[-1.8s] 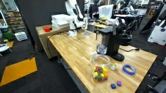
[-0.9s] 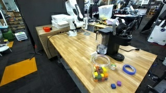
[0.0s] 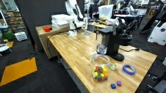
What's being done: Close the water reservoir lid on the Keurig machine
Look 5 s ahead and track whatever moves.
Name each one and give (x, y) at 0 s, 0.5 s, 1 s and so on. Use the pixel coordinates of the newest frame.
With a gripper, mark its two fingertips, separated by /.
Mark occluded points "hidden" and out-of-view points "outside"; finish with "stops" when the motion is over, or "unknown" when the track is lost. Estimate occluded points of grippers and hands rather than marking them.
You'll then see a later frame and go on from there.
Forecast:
black robot gripper: outside outside outside (143, 12)/(146, 13) (138, 15)/(141, 16) (134, 16)/(137, 17) (132, 16)/(135, 17) (130, 15)/(135, 16) (129, 13)/(134, 14) (128, 11)/(133, 12) (126, 10)/(132, 11)

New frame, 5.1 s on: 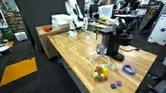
black robot gripper: (126, 9)/(132, 11) (123, 9)/(129, 10) (120, 9)/(126, 11) (117, 10)/(123, 12) (115, 12)/(121, 13) (114, 13)/(120, 14) (114, 14)/(120, 15) (114, 16)/(120, 17) (114, 18)/(120, 18) (115, 18)/(121, 19) (117, 17)/(122, 18)

